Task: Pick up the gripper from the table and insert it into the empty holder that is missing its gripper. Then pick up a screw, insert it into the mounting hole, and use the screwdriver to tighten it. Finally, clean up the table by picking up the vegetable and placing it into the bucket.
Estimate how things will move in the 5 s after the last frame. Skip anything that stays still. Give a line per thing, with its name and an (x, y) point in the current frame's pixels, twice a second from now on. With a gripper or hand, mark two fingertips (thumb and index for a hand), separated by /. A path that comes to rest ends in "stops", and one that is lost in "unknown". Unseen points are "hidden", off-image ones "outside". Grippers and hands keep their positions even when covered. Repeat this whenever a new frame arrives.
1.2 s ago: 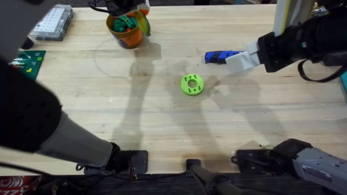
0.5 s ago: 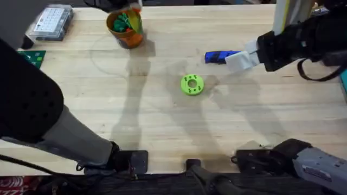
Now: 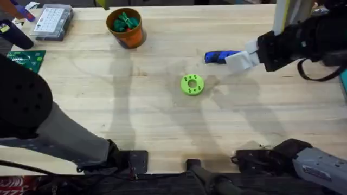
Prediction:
green toy vegetable: (102, 1) (110, 10) (114, 20) (116, 25) stops
left gripper: outside (102, 4)/(112, 2) (98, 9)/(118, 2) (95, 15)/(122, 6) (98, 27)/(127, 19) (104, 41)/(133, 36) (109, 55)/(140, 54) (112, 61)/(143, 61) (109, 63)/(141, 63) (107, 65)/(137, 63) (105, 63)/(135, 62)
right gripper: (231, 59)/(261, 45) (231, 59)/(261, 45) (231, 59)/(261, 45) (231, 59)/(261, 45) (231, 59)/(261, 45) (231, 59)/(261, 45) (231, 59)/(261, 45) (230, 59)/(260, 45) (233, 58)/(265, 46) (240, 59)/(273, 50) (247, 61)/(278, 54)
human hand: outside outside outside outside outside outside outside outside (228, 141)/(231, 126) (223, 94)/(232, 79) (222, 69)/(235, 57)

